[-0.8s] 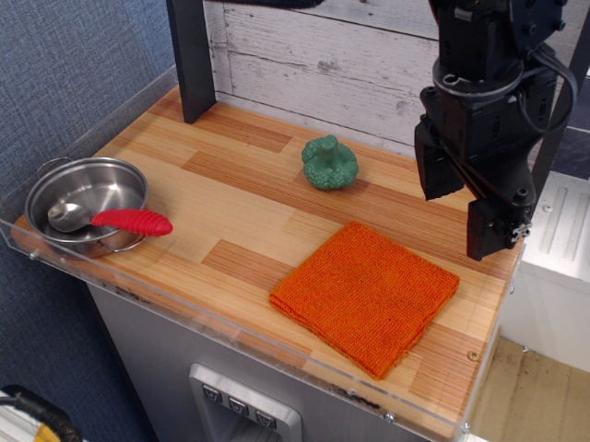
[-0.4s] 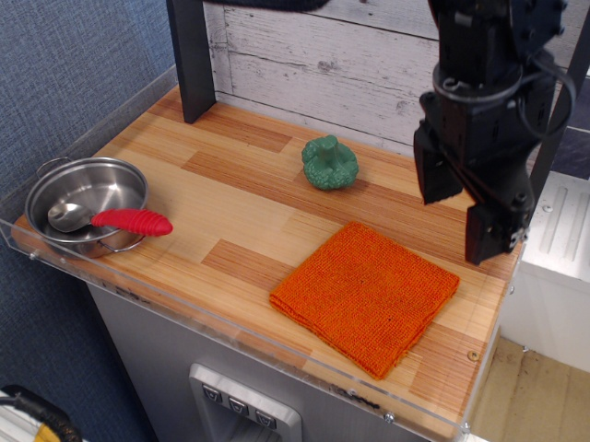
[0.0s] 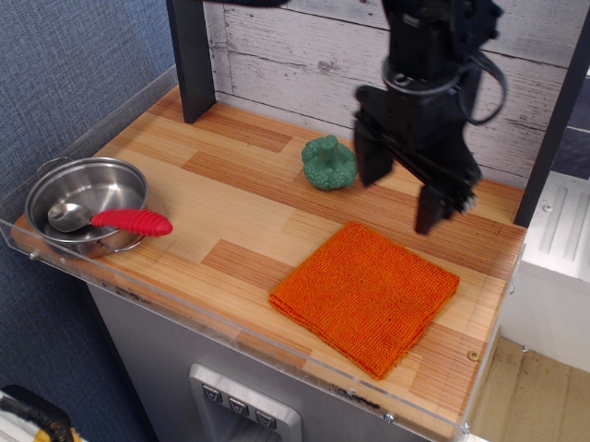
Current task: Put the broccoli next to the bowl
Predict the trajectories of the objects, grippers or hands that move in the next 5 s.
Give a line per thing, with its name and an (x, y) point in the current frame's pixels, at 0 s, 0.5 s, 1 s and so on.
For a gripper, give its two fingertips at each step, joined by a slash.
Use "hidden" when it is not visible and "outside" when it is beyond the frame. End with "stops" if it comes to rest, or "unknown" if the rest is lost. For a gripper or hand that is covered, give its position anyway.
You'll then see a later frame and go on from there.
green toy broccoli: (330, 164) (330, 164) (330, 164) (330, 164) (331, 163) (333, 162) (312, 165) (276, 157) (229, 143) (194, 136) (184, 144)
black robot gripper: (372, 181)/(425, 231) (293, 152)/(354, 182) (290, 145)/(346, 168) (292, 146)/(346, 167) (298, 152)/(350, 170) (303, 153)/(351, 170) (285, 149)/(316, 160) (252, 137)/(273, 145) (206, 123)/(226, 129) (173, 118)/(193, 122) (162, 126)/(183, 131)

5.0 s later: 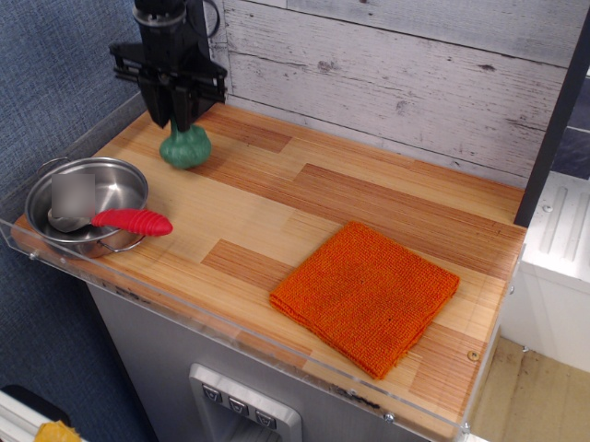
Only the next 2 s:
black robot gripper: (162, 126)/(183, 131) (149, 130)/(187, 137) (126, 105)/(186, 121) (155, 100)/(214, 119) (104, 129)/(176, 154)

